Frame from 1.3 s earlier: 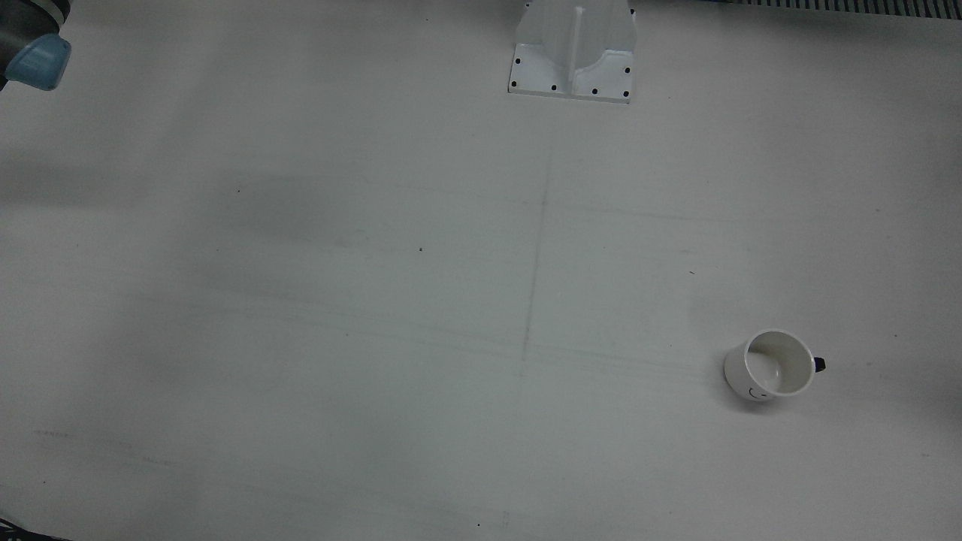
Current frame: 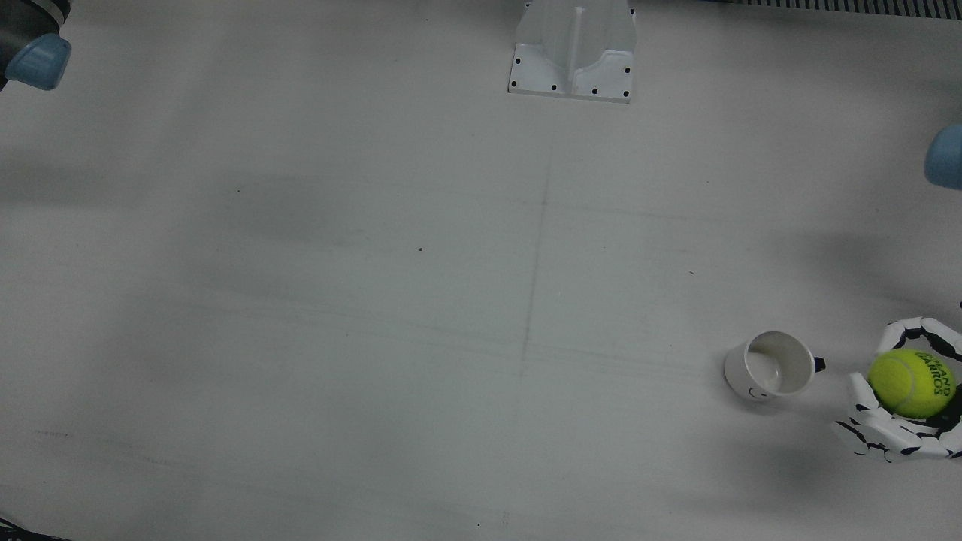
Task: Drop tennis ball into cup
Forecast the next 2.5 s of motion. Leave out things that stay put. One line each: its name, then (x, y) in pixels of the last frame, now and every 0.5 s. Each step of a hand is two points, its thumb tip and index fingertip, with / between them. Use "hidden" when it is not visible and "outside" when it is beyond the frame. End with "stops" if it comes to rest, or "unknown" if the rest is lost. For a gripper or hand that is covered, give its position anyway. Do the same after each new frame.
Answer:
yellow-green tennis ball: (912, 383) (857, 359) (841, 345) (850, 338) (817, 352) (772, 371)
five-fingered robot hand: (879, 353)/(852, 415) (831, 331)/(780, 397) (815, 319)/(761, 385) (819, 314)/(773, 375) (821, 315)/(778, 378) (822, 319)/(780, 385)

